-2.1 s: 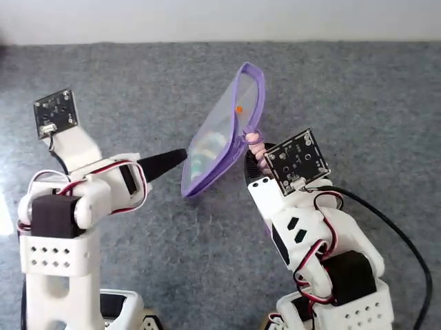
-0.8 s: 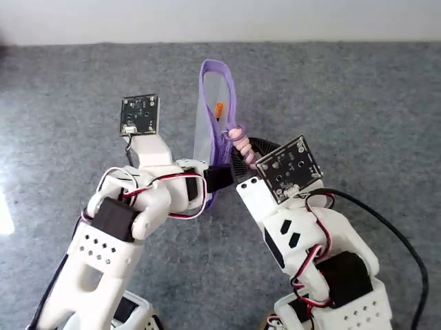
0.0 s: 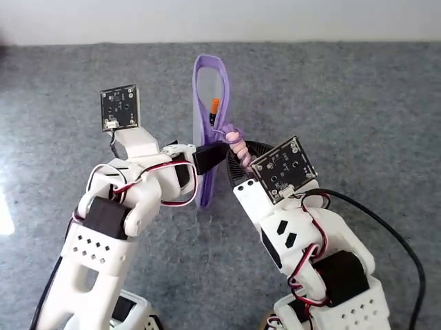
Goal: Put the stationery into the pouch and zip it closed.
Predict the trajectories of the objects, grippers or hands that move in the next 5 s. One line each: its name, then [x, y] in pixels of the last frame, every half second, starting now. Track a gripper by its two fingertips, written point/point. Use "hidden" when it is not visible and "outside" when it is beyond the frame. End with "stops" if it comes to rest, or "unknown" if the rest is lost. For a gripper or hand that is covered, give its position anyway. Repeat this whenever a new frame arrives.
clear pouch with purple trim: [209, 131] [207, 129] [189, 132] [184, 137] [180, 141] [180, 142] [178, 142] [179, 142] [180, 142] [178, 142] [177, 140]
green and white glue stick: hidden hidden [201, 177] [195, 183] [191, 187] [189, 187] hidden [189, 187] [189, 187] [185, 188] [182, 187]
black and orange marker: [211, 122] [210, 122] hidden hidden hidden hidden hidden hidden [175, 129] hidden hidden
left gripper: [228, 145]/[178, 164] [219, 140]/[172, 155] [188, 140]/[172, 147] [179, 146]/[166, 151] [173, 151]/[163, 153] [173, 151]/[163, 153] [172, 151]/[161, 153] [173, 151]/[162, 153] [173, 151]/[163, 153] [171, 154]/[160, 156] [169, 157]/[158, 158]
right gripper: [229, 146]/[238, 141] [228, 149]/[238, 144] [235, 137]/[243, 131] [229, 156]/[236, 150] [222, 169]/[229, 164] [191, 172]/[207, 154] [174, 162]/[187, 151] [193, 139]/[201, 133] [200, 108]/[205, 104] [204, 71]/[209, 67] [205, 54]/[210, 50]

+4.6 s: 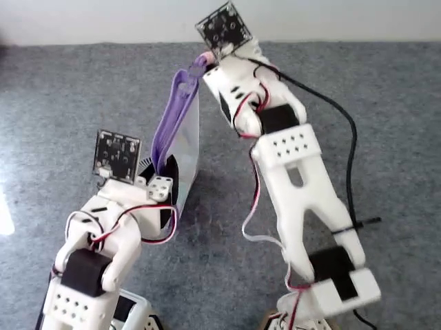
clear pouch with purple trim: [177, 142] [177, 139] [202, 124] [253, 156] [256, 177] [244, 192] [233, 208] stops
green and white glue stick: [183, 188] [182, 187] [186, 168] [217, 193] [215, 206] [203, 213] [192, 221] stops
black and orange marker: hidden hidden [195, 134] [221, 146] [223, 158] [217, 169] [211, 179] stops
yellow pen: hidden hidden hidden [251, 185] [243, 194] [234, 206] [224, 217] stops
cream and pale blue pen: hidden hidden hidden [265, 170] [258, 181] [249, 194] [240, 208] stops
left gripper: [170, 155]/[159, 157] [169, 158]/[158, 158] [200, 166]/[161, 160] [199, 160]/[152, 155] [173, 164]/[127, 165] [144, 171]/[98, 179] [114, 179]/[70, 192] [92, 194]/[88, 194] [124, 203]/[120, 203] [134, 218]/[130, 217] [135, 221]/[131, 220]
right gripper: [205, 64]/[210, 60] [205, 51]/[210, 47] [233, 57]/[238, 53] [299, 79]/[305, 76] [305, 99]/[312, 96] [293, 117]/[300, 115] [282, 136]/[289, 133] [298, 158]/[316, 155] [311, 201]/[320, 200] [310, 223]/[315, 223] [309, 232]/[314, 232]

